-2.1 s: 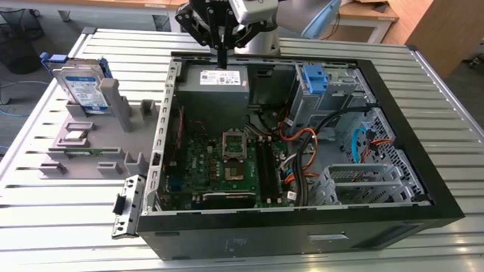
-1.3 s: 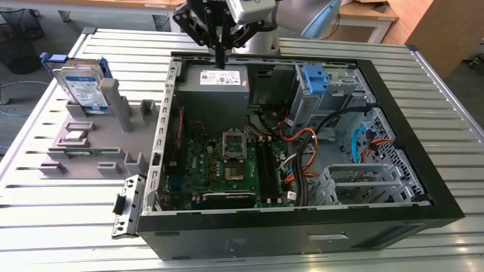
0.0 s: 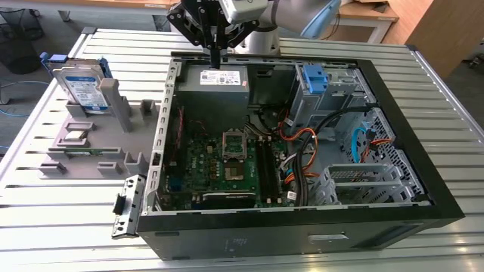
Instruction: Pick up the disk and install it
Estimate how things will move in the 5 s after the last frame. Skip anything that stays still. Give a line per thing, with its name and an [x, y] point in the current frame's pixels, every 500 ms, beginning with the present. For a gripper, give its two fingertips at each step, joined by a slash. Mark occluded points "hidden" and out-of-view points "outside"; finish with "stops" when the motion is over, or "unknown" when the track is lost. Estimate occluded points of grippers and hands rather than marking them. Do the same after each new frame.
gripper: [218, 68]/[218, 68] [216, 68]/[216, 68] [216, 68]/[215, 68] [215, 68]/[214, 68] [213, 68]/[213, 68] [212, 68]/[212, 68] [210, 68]/[210, 68] [207, 68]/[206, 68] stops

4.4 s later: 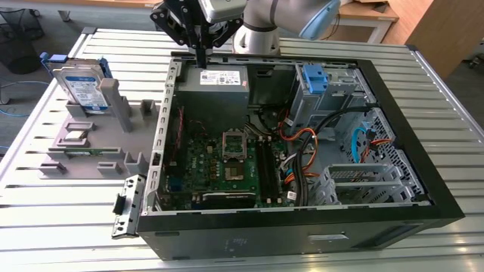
gripper: [205, 68]/[204, 68] [204, 68]/[204, 68] [204, 68]/[203, 68] [202, 68]/[201, 68] [201, 68]/[201, 68] [200, 68]/[200, 68] [199, 68]/[198, 68] [197, 68]/[196, 68] [195, 68]/[194, 68] stops

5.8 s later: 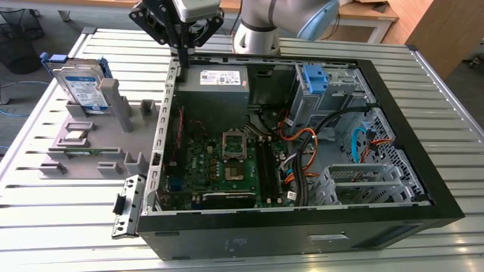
gripper: [188, 68]/[188, 68] [185, 68]/[185, 68] [182, 68]/[181, 68] [179, 68]/[178, 68] [176, 68]/[176, 68] [174, 68]/[173, 68] [173, 68]/[173, 68] [173, 68]/[173, 68] [170, 68]/[170, 68] [165, 68]/[165, 68] [160, 68]/[160, 68]

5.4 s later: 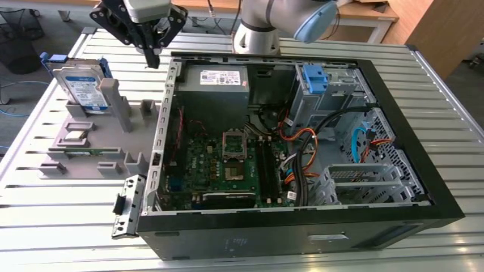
gripper: [157, 69]/[157, 69] [153, 69]/[152, 69] [150, 69]/[150, 69] [150, 69]/[149, 69] [149, 69]/[148, 69] [148, 69]/[147, 69] [147, 69]/[146, 69] stops

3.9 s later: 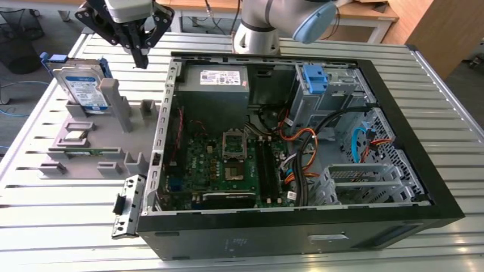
gripper: [146, 69]/[145, 69] [145, 69]/[145, 69] [144, 69]/[143, 69] [143, 69]/[142, 69] [142, 69]/[142, 69] [141, 69]/[141, 69] [140, 69]/[140, 69] [140, 69]/[139, 69] [137, 69]/[137, 69] [134, 69]/[134, 69] [133, 69]/[132, 69]

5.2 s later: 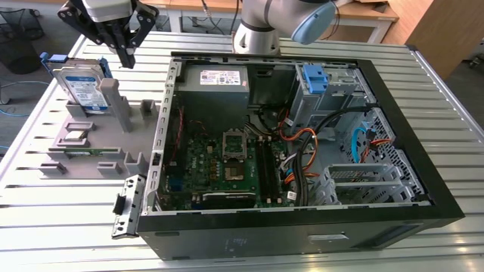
gripper: [132, 69]/[132, 69] [132, 69]/[131, 69] [130, 69]/[130, 69] [127, 69]/[126, 69] [122, 69]/[122, 69] [118, 69]/[118, 69] [113, 69]/[112, 69] [109, 69]/[108, 69] stops

